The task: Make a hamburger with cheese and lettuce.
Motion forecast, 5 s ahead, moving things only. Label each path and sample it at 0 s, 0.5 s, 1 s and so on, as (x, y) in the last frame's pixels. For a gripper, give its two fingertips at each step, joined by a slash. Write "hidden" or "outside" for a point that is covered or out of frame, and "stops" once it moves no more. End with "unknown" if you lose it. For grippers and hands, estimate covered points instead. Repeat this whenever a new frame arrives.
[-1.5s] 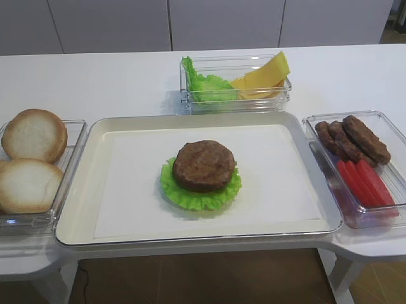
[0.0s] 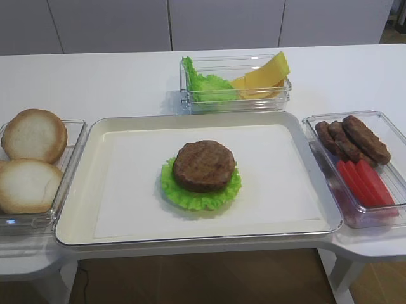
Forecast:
yellow cheese slice: (268, 75) (268, 75) (268, 75) (268, 75) (268, 75) (268, 75) (267, 75) (268, 72) (272, 66) (276, 59) (279, 45)
robot's right gripper: outside outside outside (348, 24)/(372, 29) (291, 35)/(308, 43) (280, 54)/(294, 63) (278, 60)/(281, 62) (279, 60)/(279, 60) (280, 59)/(280, 59) (281, 47)/(281, 47) (288, 20)/(288, 20)

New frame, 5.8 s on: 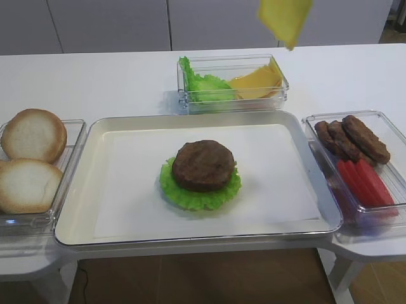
yellow cheese slice: (285, 14) (231, 92) (219, 133) (199, 145) (187, 153) (179, 157) (193, 159) (198, 160) (201, 160) (203, 159) (205, 158)
robot's right gripper: outside (221, 64)/(221, 64) (207, 106)/(207, 106) (184, 121)/(184, 121) (179, 132)/(179, 132) (170, 129)/(170, 129) (182, 131)/(182, 131) (191, 132)/(191, 132) (201, 133)/(201, 133) (204, 133)/(204, 133) (207, 133)/(207, 133)

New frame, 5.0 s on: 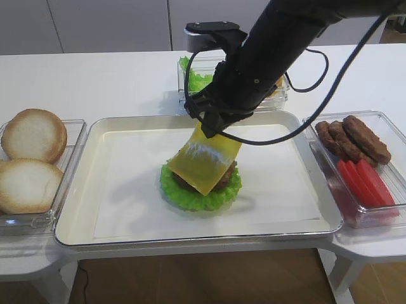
robot's right gripper: (207, 133)/(207, 133) (205, 132)/(208, 131) (200, 133)/(219, 127) (230, 121)/(260, 113) (362, 100)/(395, 98) outside outside outside stops

